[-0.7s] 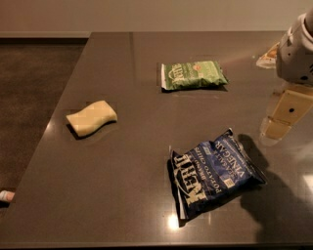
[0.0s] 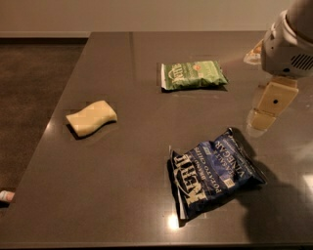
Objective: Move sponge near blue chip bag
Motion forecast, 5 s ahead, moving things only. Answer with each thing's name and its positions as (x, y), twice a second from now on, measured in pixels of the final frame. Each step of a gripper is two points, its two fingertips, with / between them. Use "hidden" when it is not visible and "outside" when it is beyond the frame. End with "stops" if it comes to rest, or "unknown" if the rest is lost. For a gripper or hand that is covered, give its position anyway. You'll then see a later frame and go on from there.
yellow sponge: (92, 118) (92, 118) (92, 118) (92, 118) (92, 118) (92, 118) (92, 118) (102, 110) (112, 103) (150, 93) (181, 97)
robot gripper: (255, 132)/(247, 60) (214, 125)/(207, 61) (170, 126)/(163, 67) (135, 135)/(126, 79) (117, 138)/(107, 87) (108, 139)/(98, 93) (99, 140)/(89, 99) (109, 124)/(102, 95) (118, 108)/(115, 92) (157, 100)/(154, 83) (187, 105)/(185, 87)

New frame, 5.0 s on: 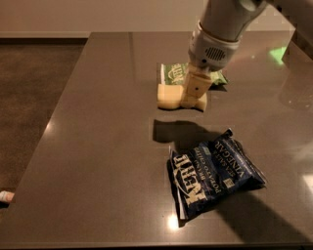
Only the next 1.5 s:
yellow sponge: (181, 97) (190, 104) (198, 110) (203, 114)
robot gripper: (187, 105)/(185, 87) (196, 113)/(193, 92) (204, 121)/(201, 98) (209, 126)/(206, 102)

